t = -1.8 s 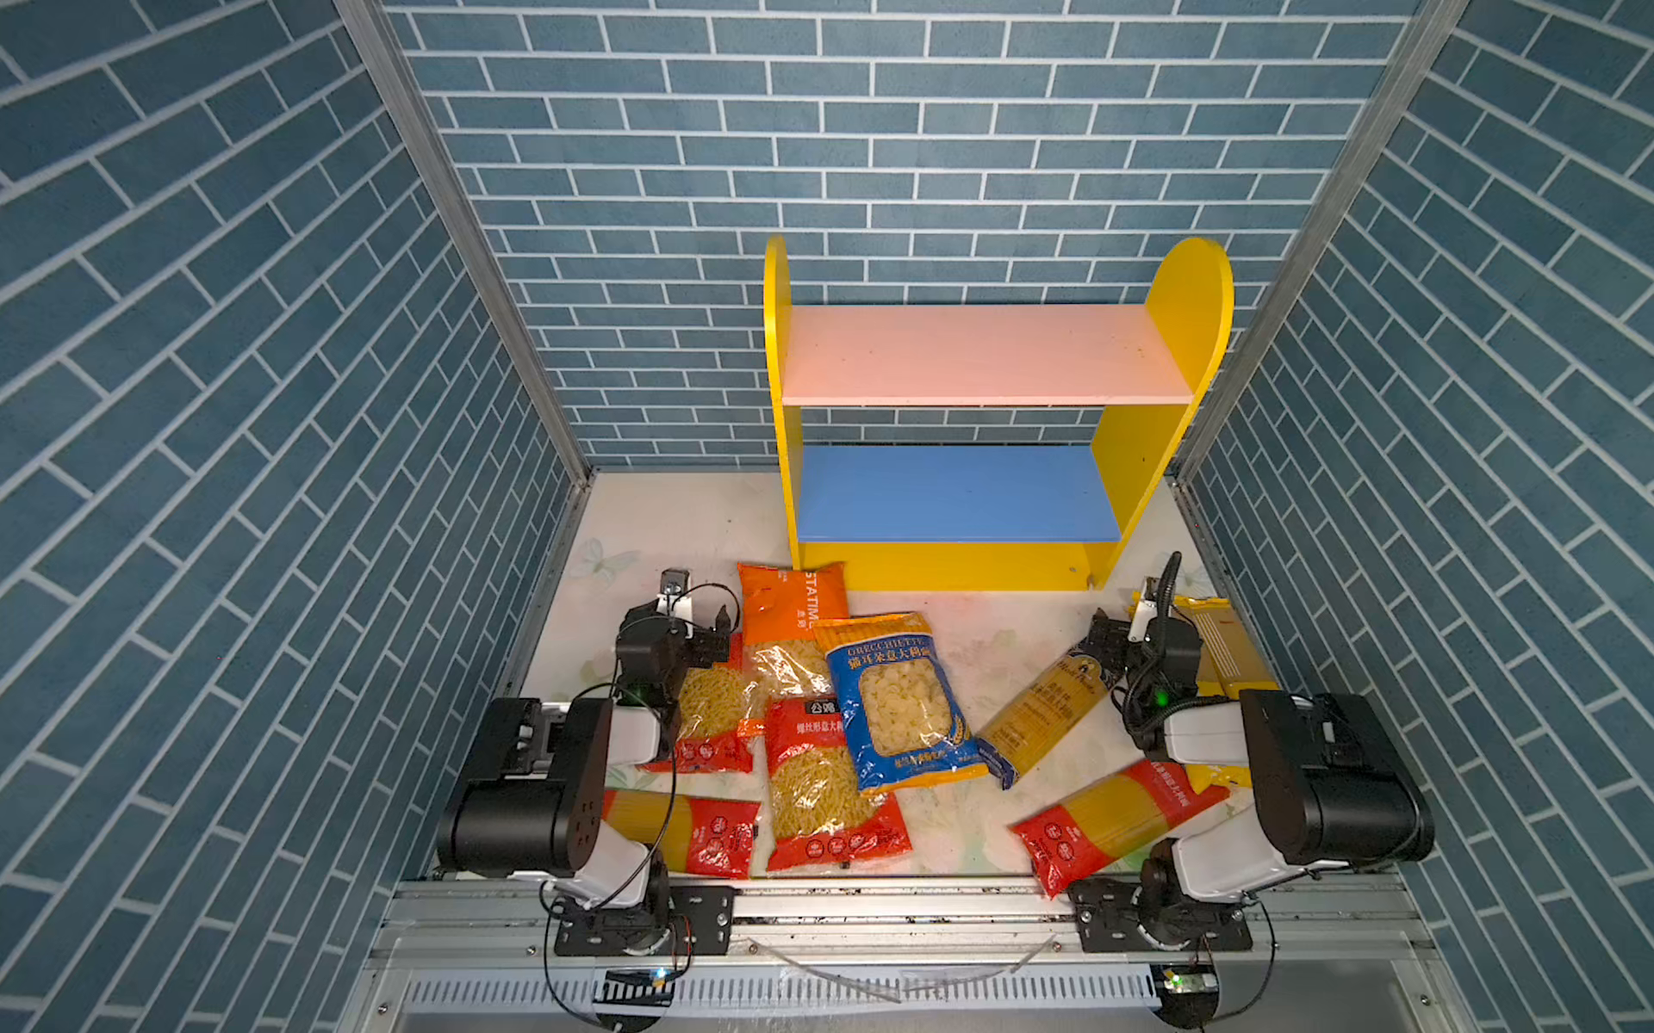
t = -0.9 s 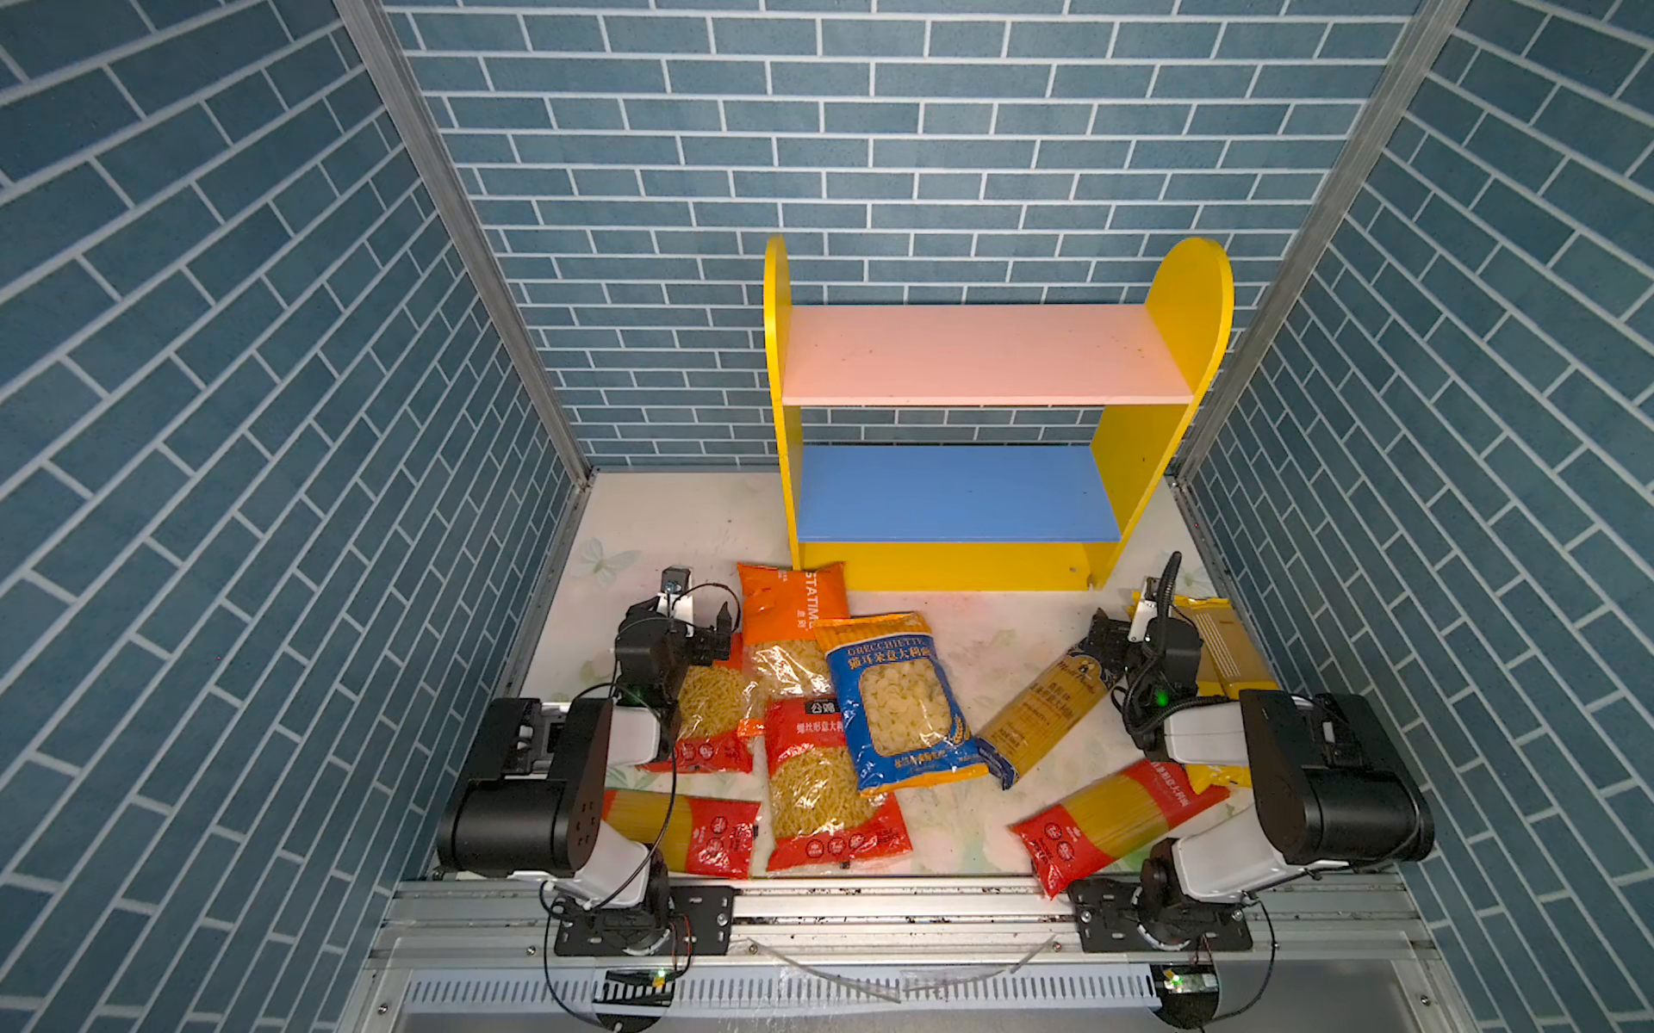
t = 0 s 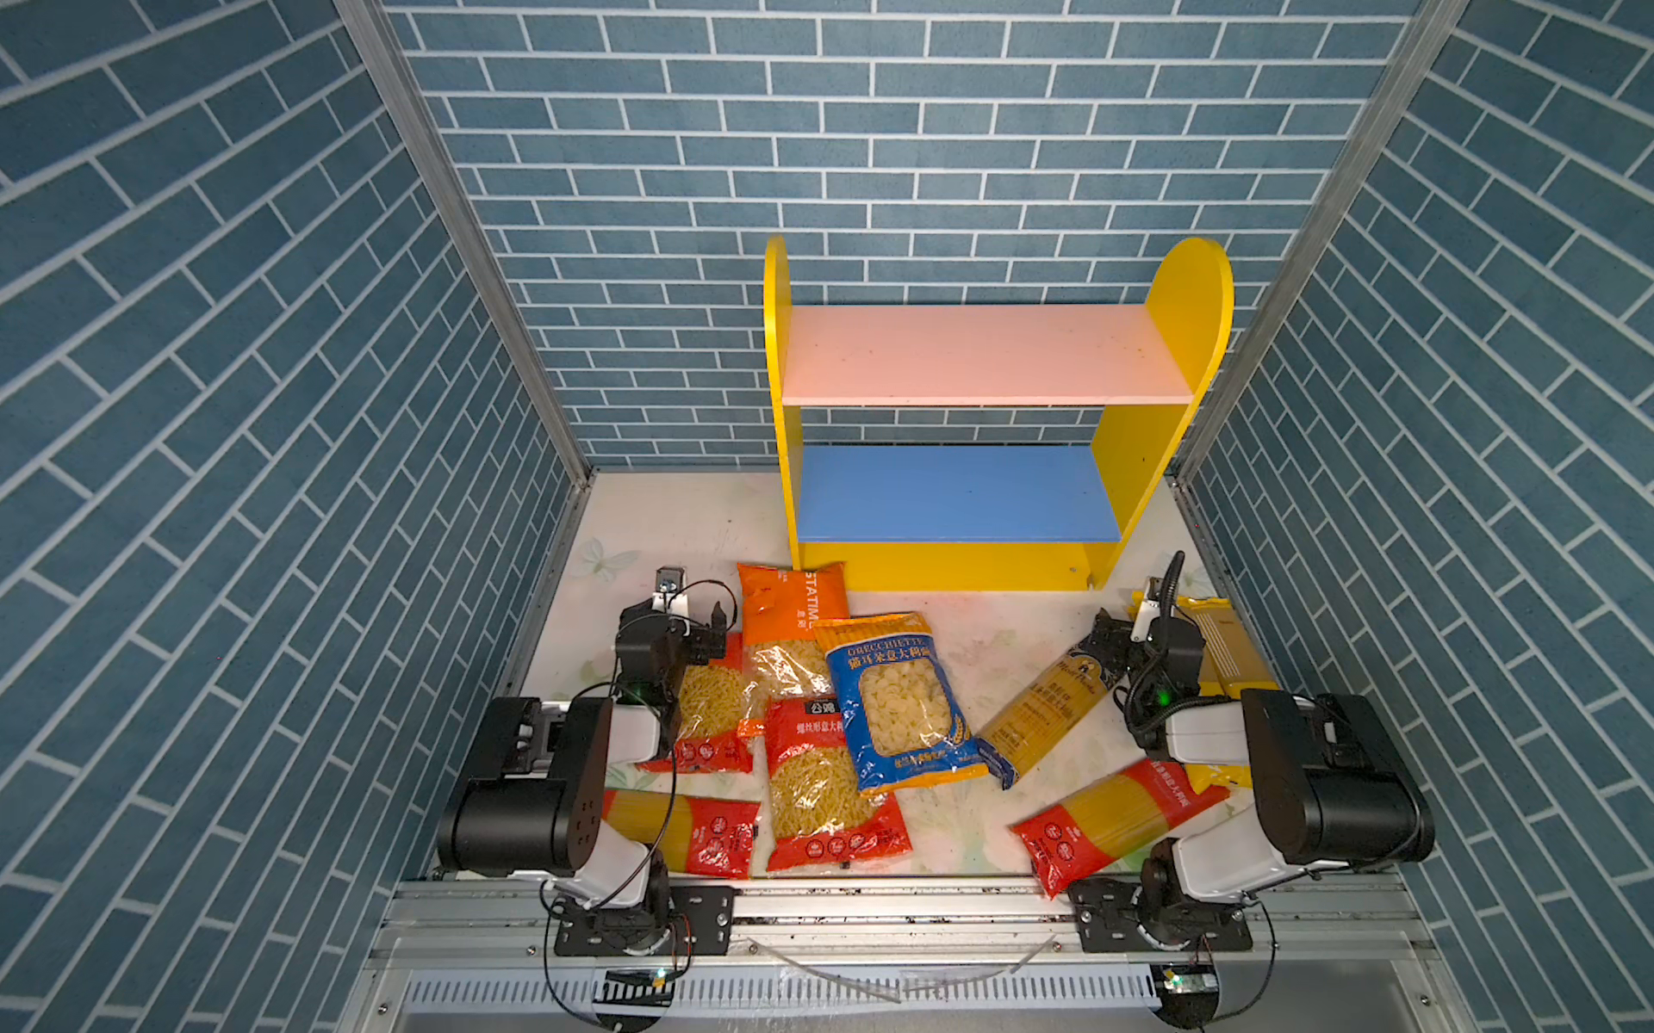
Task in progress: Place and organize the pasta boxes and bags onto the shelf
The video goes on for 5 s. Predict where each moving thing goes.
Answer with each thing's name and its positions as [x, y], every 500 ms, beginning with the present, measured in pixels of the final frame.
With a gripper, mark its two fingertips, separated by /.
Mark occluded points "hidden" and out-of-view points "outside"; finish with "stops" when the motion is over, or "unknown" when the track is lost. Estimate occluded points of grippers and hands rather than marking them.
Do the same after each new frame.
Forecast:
robot's left gripper: [656, 602]/[718, 606] [649, 581]/[719, 582] [618, 605]/[683, 579] [728, 628]/[785, 619] [806, 677]/[868, 677] [820, 661]/[881, 665] [919, 666]/[973, 686] [968, 684]/[1012, 702] [955, 682]/[1001, 698] [946, 655]/[994, 669] [904, 629]/[952, 634]
robot's right gripper: [1103, 613]/[1167, 624] [1110, 571]/[1180, 584] [1061, 582]/[1107, 604] [1074, 603]/[1121, 630] [983, 654]/[1027, 670] [1033, 687]/[1078, 716] [1047, 705]/[1091, 742] [1043, 689]/[1074, 724] [1050, 693]/[1060, 705] [1056, 692]/[1060, 696] [1053, 685]/[1056, 688]

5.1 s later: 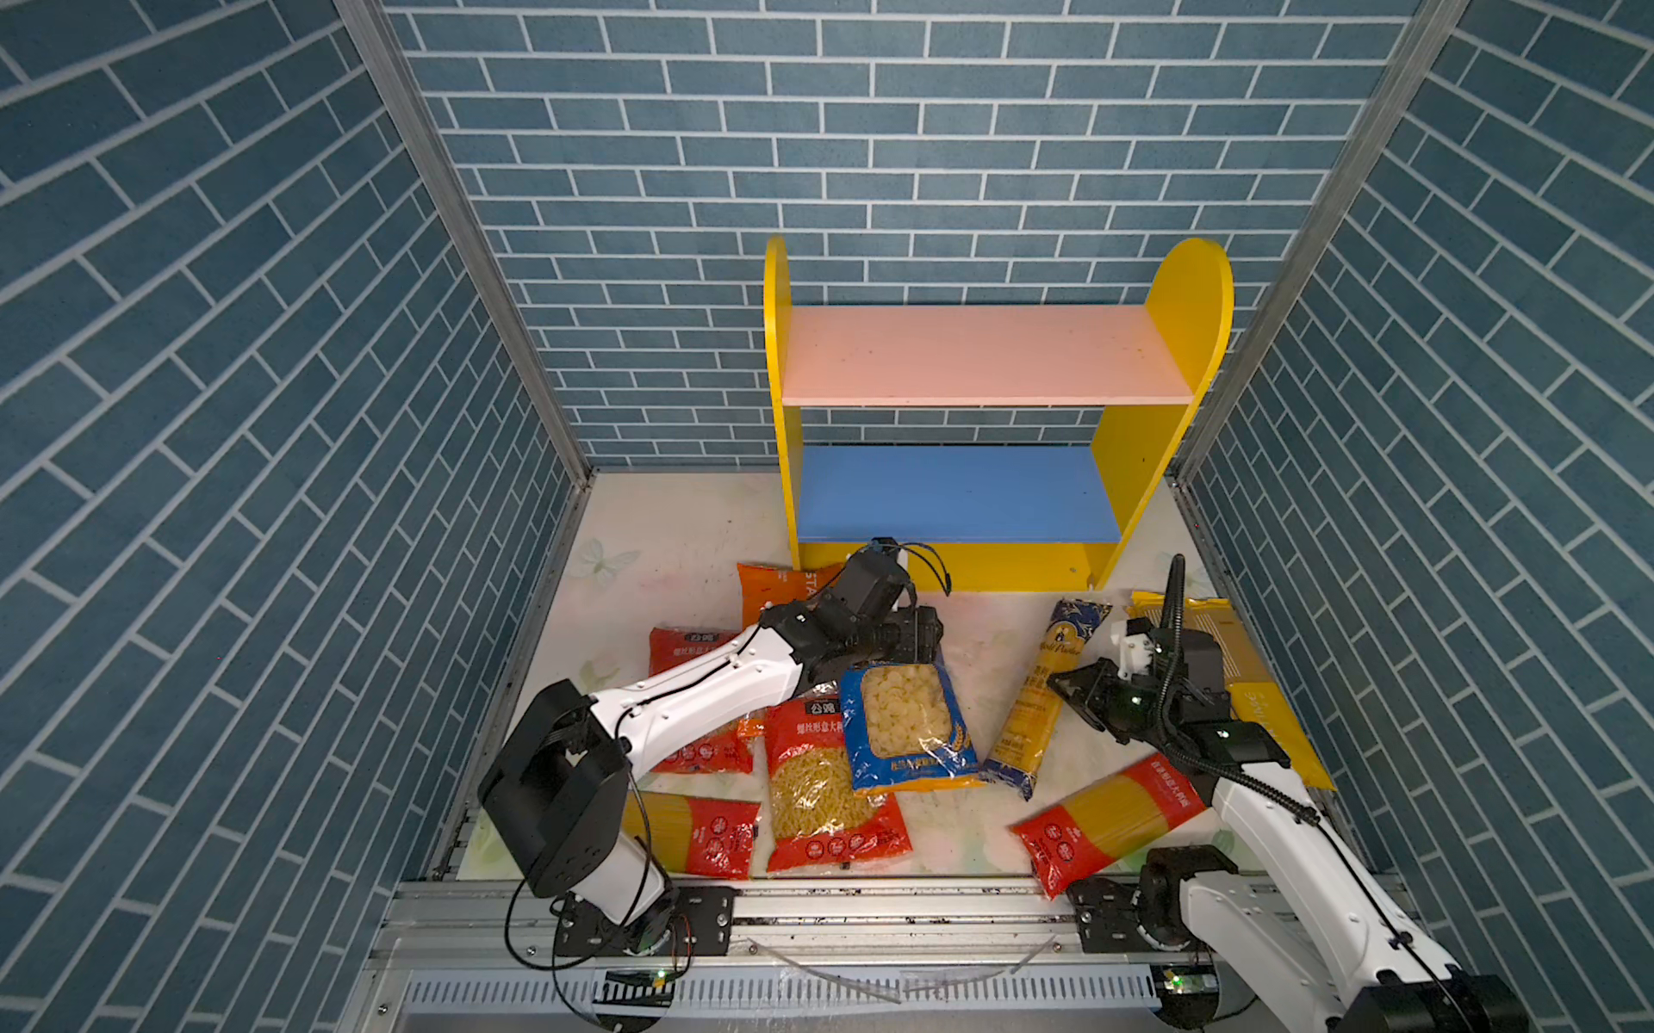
blue-ended spaghetti bag: [1044, 697] [977, 669] [930, 646] [920, 640] [903, 626] [894, 589] [890, 537] [874, 491] [856, 438] [839, 370] [827, 335]
robot's left gripper: [894, 628]/[943, 631] [878, 633]/[928, 622] [912, 604]/[947, 589] [932, 580]/[945, 574] [917, 566]/[926, 561] [890, 506]/[897, 502] [891, 467]/[903, 463] [853, 447]/[881, 435] [790, 469]/[817, 456] [768, 492]/[798, 478] [769, 510]/[798, 494]
robot's right gripper: [1049, 680]/[1052, 683] [985, 652]/[988, 654] [936, 632]/[938, 633] [925, 627]/[927, 628] [921, 613]/[927, 614] [905, 635]/[916, 632] [903, 608]/[906, 606] [891, 588]/[893, 587] [858, 488]/[862, 489] [833, 408]/[838, 413] [816, 373]/[825, 384]

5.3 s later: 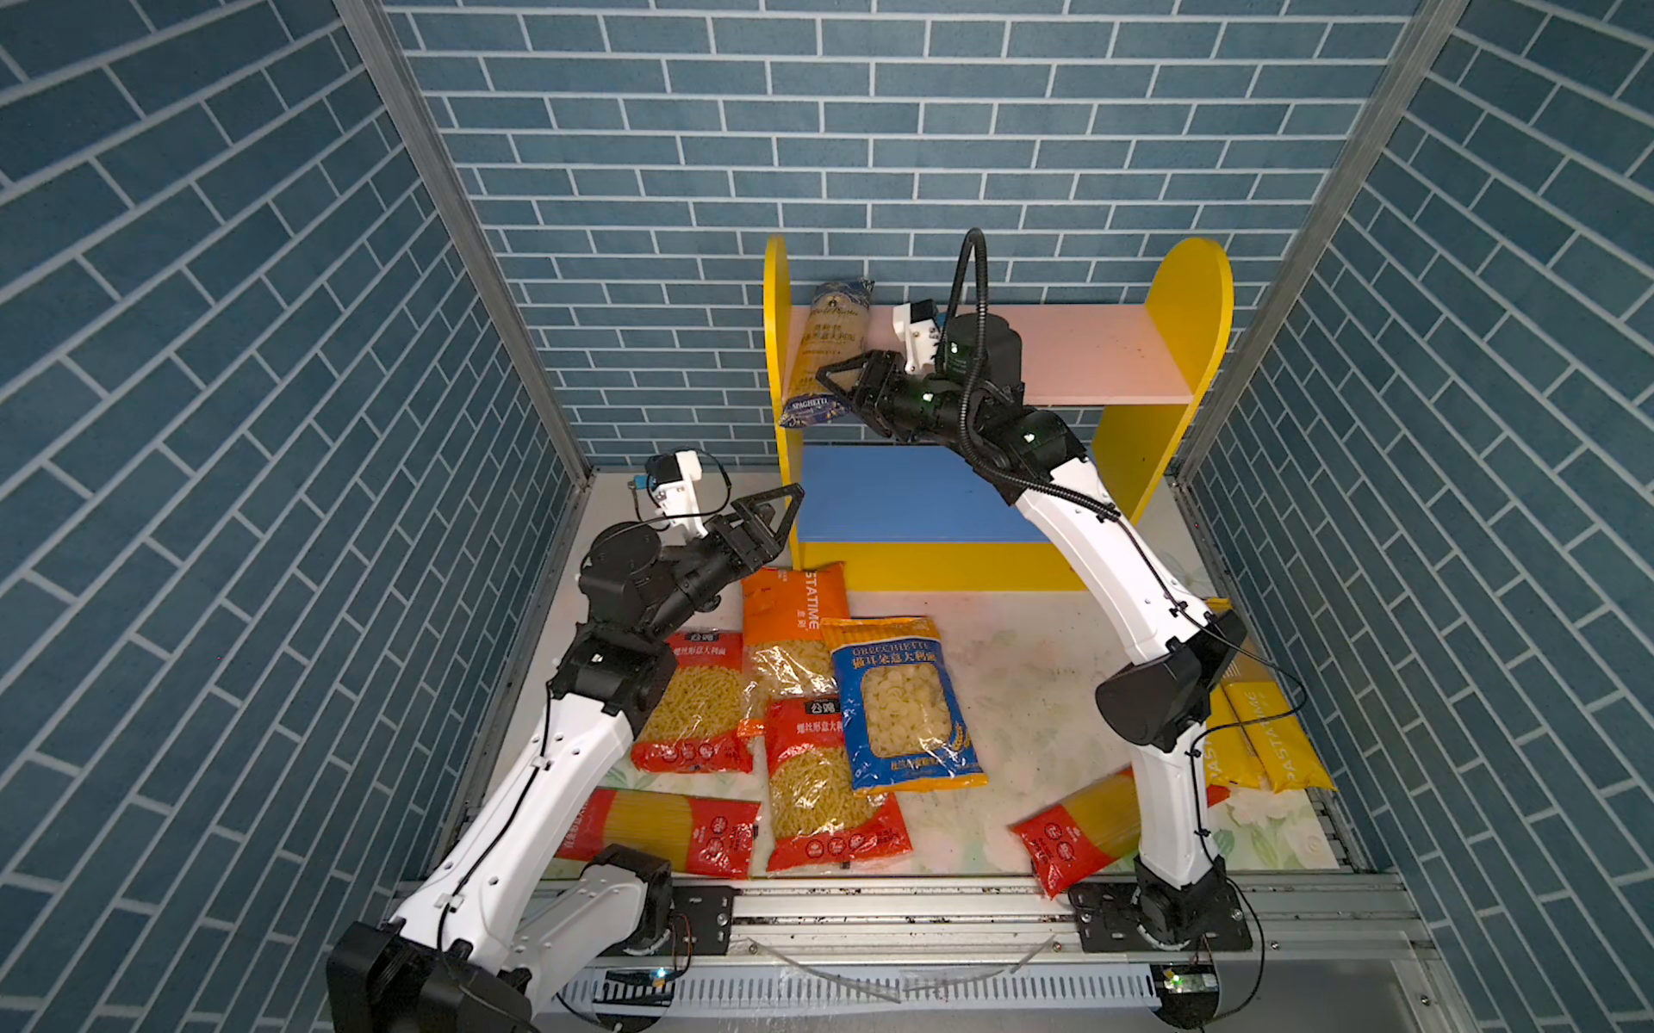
red spaghetti bag: [1116, 819] [1116, 819] [1116, 819] [1116, 819] [1116, 819] [1116, 819] [1116, 819] [1098, 801] [1052, 756] [1014, 720] [1006, 717]
yellow spaghetti pack: [1207, 690] [1207, 690] [1207, 690] [1207, 690] [1207, 690] [1207, 690] [1207, 690] [1204, 690] [1197, 691] [1187, 693] [1170, 697]
robot's left gripper: [772, 507]/[800, 490] [778, 506]/[806, 489] [779, 507]/[807, 490] [785, 521]/[819, 508] [823, 557]/[876, 565] [925, 627]/[976, 656] [960, 653]/[1008, 685] [968, 647]/[1017, 680] [969, 645]/[1017, 679] [956, 631]/[1005, 662] [959, 656]/[1006, 679]
robot's right gripper: [819, 372]/[833, 388] [836, 380]/[840, 384] [827, 378]/[829, 382] [836, 384]/[855, 402] [914, 488]/[936, 498] [1011, 671]/[1053, 683] [1089, 757]/[1151, 791] [1078, 789]/[1128, 832] [1044, 762]/[1088, 793] [971, 709]/[1016, 715] [1018, 696]/[1057, 718]

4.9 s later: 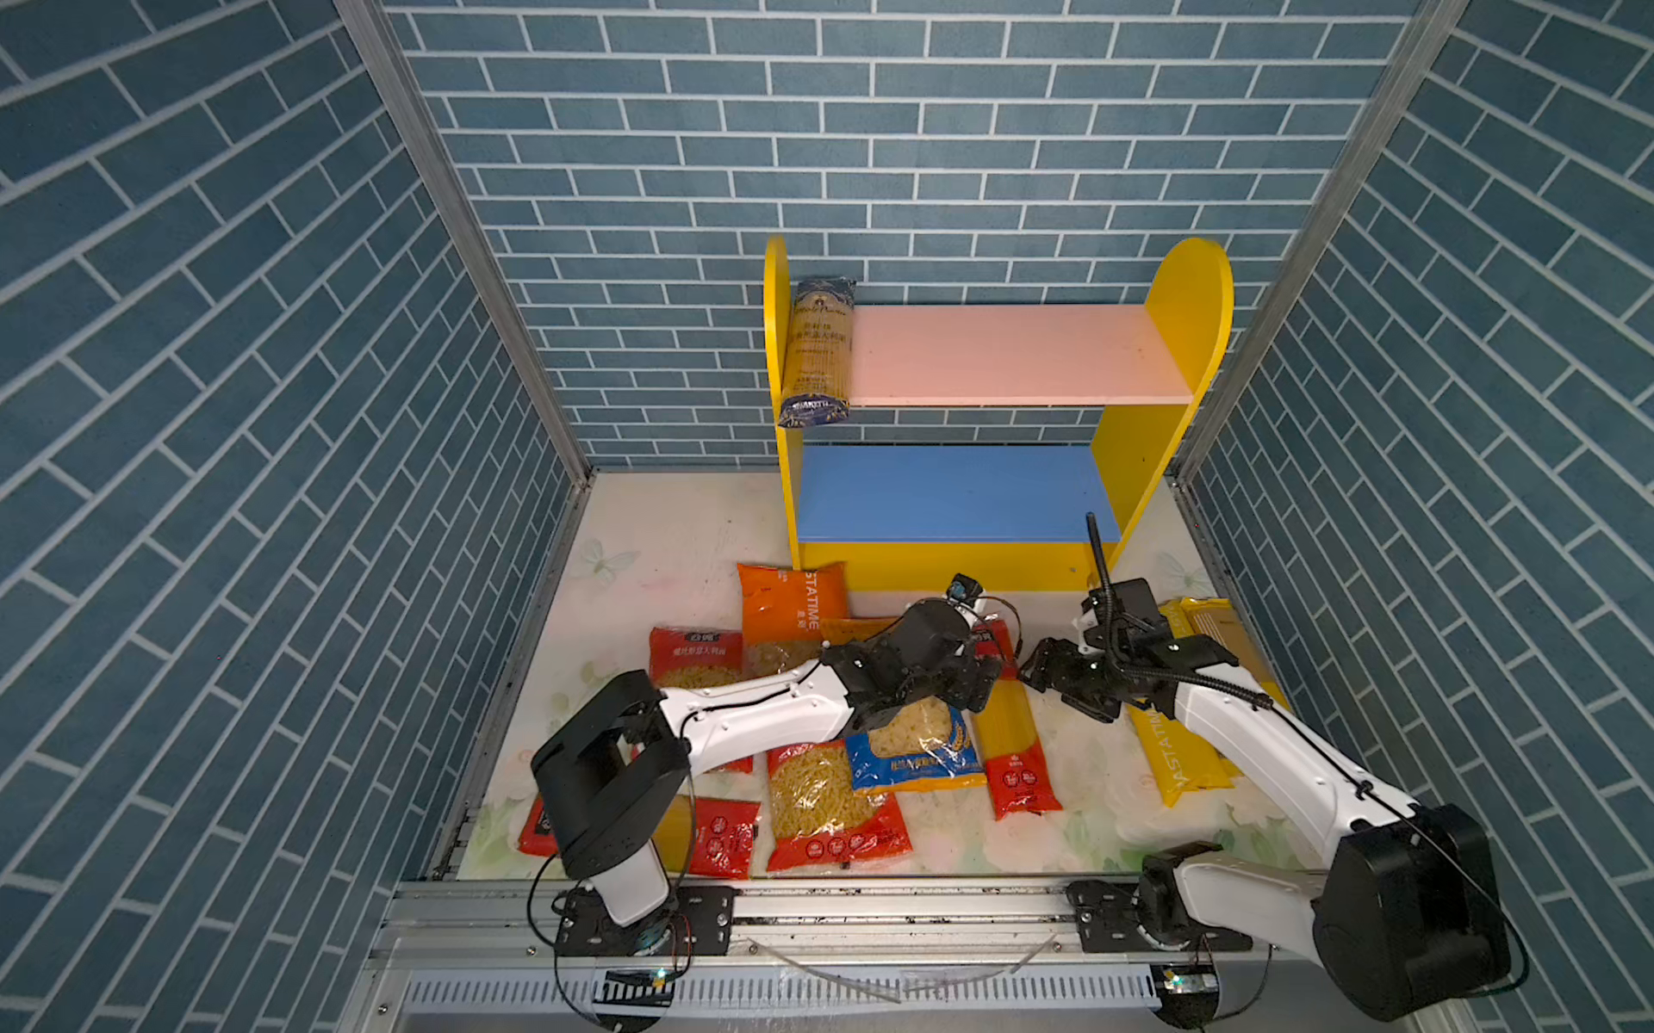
red spaghetti bag: [1005, 718] [1008, 715] [998, 712] [995, 705] [996, 693] [972, 656] [933, 621] [923, 617] [915, 612] [916, 581] [914, 539]
robot's left gripper: [952, 642]/[1001, 669] [962, 695]/[1002, 711] [961, 700]/[981, 705] [952, 690]/[970, 693] [892, 632]/[935, 635] [859, 634]/[901, 618] [904, 591]/[930, 577] [915, 568]/[925, 563] [913, 568]/[922, 565] [915, 534]/[924, 533] [910, 480]/[936, 479]
robot's right gripper: [1017, 678]/[1059, 698] [1004, 719]/[1035, 738] [990, 702]/[1010, 719] [988, 717]/[1001, 727] [1006, 696]/[1009, 698] [972, 664]/[975, 665] [936, 634]/[937, 635] [933, 630]/[935, 631] [926, 628]/[939, 631] [918, 638]/[929, 637] [922, 598]/[925, 596]

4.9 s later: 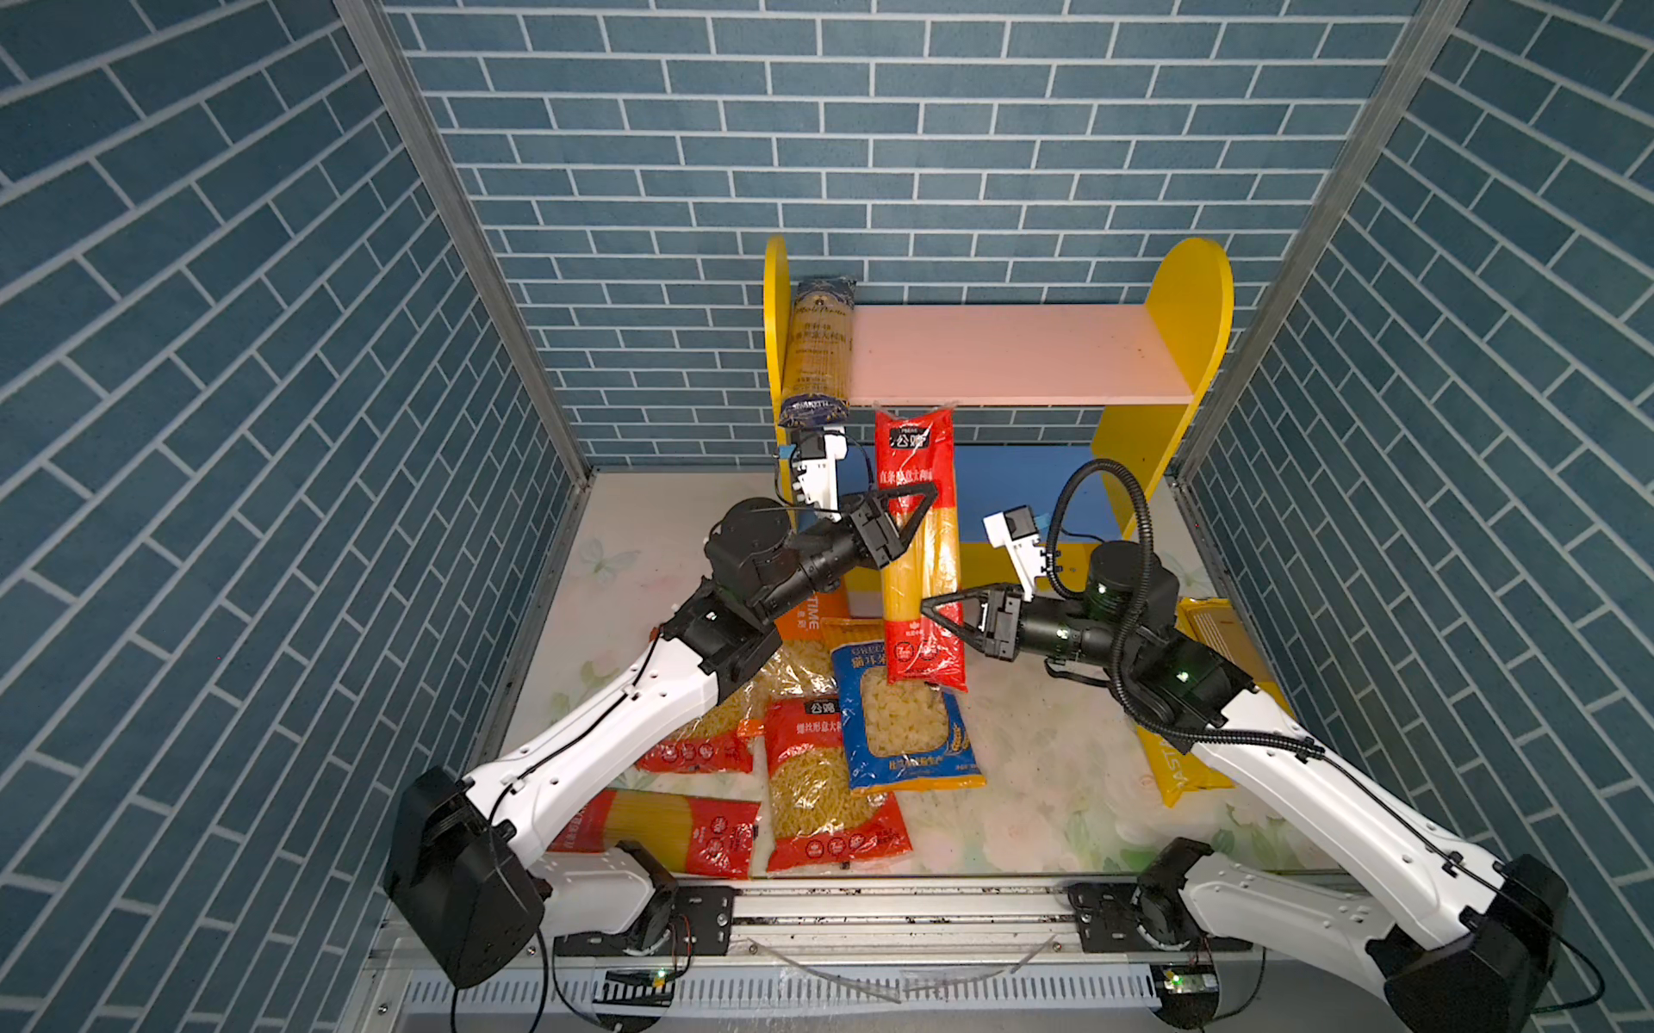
red spaghetti bag: [920, 550] [896, 486] [914, 372] [889, 346] stops
robot's left gripper: [914, 490]/[935, 489] [855, 461]/[896, 460] [819, 500]/[864, 500] [789, 549]/[837, 546] [801, 553]/[847, 548] [817, 558]/[861, 551] [822, 560]/[865, 554] [825, 561]/[868, 556] [751, 569]/[811, 560] [657, 651]/[717, 624] [605, 655]/[660, 615]
robot's right gripper: [922, 606]/[926, 605] [899, 535]/[902, 535] [911, 399]/[915, 404] [880, 376]/[885, 384] [896, 357]/[916, 375] [912, 412]/[938, 431] [894, 416]/[904, 425] [893, 402]/[898, 408] [921, 458]/[942, 471] [852, 653]/[877, 650] [755, 782]/[777, 760]

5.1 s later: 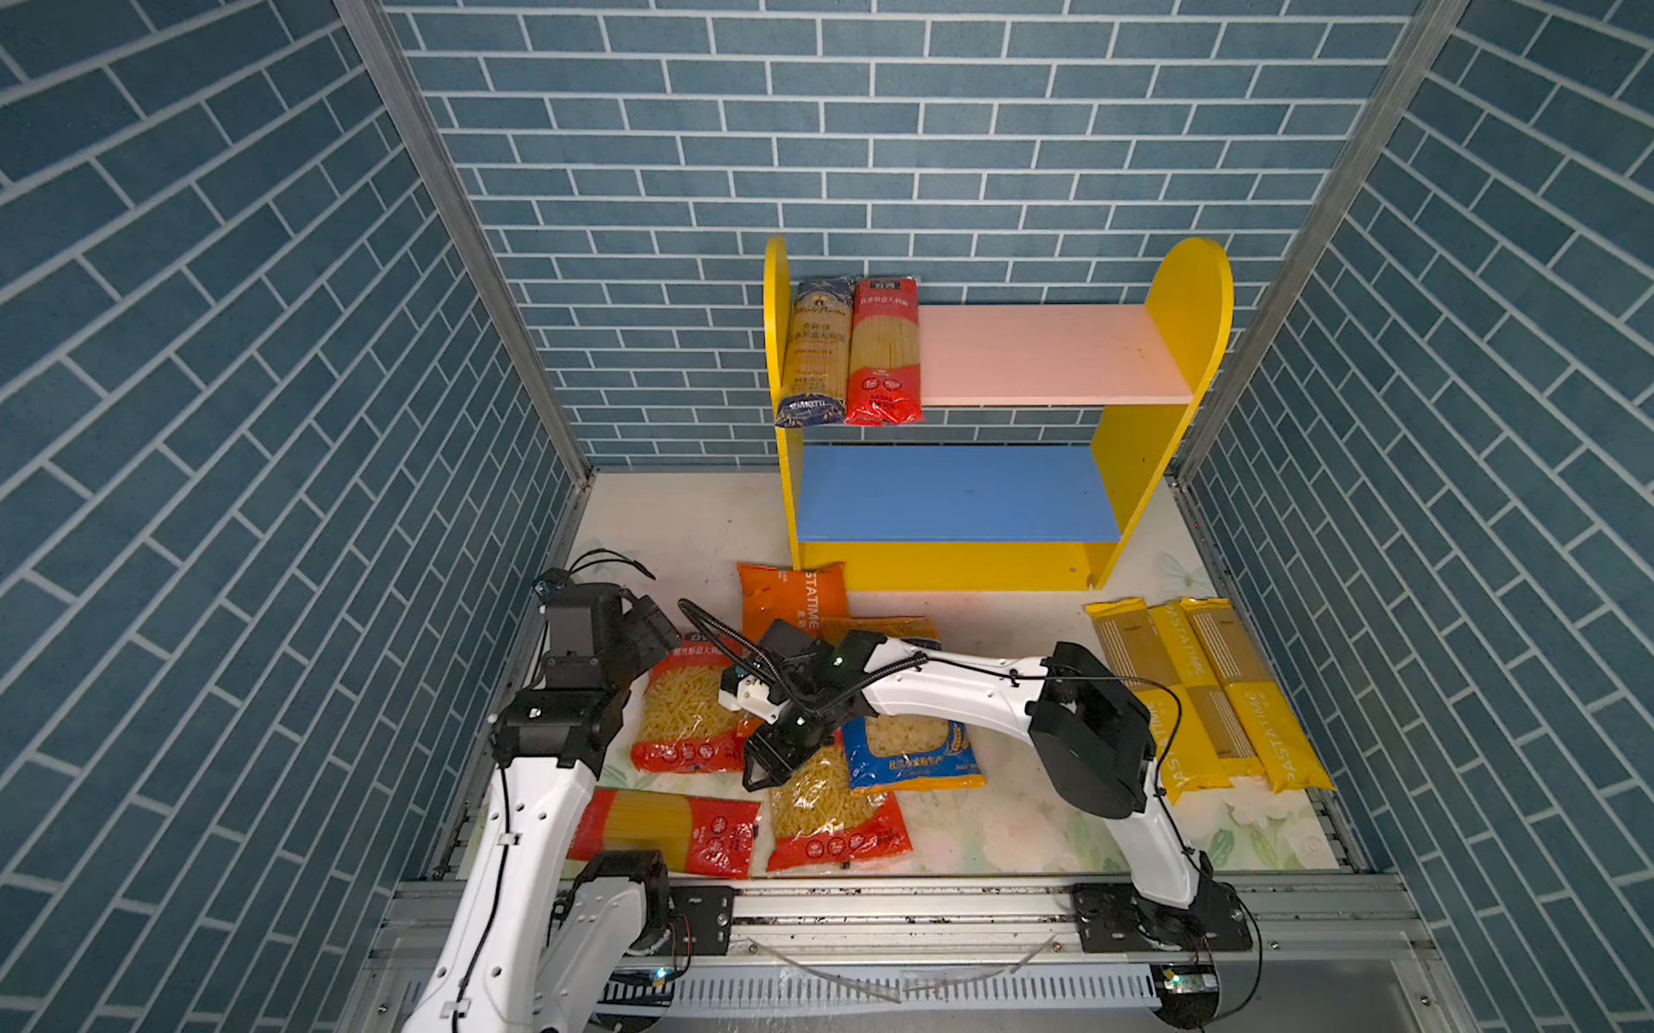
red spaghetti bag: [644, 829] [644, 829] [643, 829] [649, 814] [701, 743] [827, 709] [845, 720] [848, 718] [850, 718] [858, 702] [834, 591]
robot's left gripper: [604, 651]/[658, 612] [608, 643]/[661, 606] [613, 634]/[665, 597] [615, 632]/[667, 596] [608, 604]/[659, 569] [684, 620]/[734, 594] [759, 667]/[804, 656] [783, 735]/[820, 727] [804, 726]/[830, 719] [726, 668]/[762, 658] [668, 633]/[712, 626]
robot's right gripper: [748, 787]/[770, 765] [719, 804]/[741, 784] [717, 829]/[736, 810] [721, 819]/[723, 816] [764, 714]/[766, 713] [904, 709]/[906, 708] [900, 698]/[920, 698] [877, 716]/[894, 718] [860, 726]/[870, 728] [875, 712]/[880, 712] [859, 619]/[864, 619]

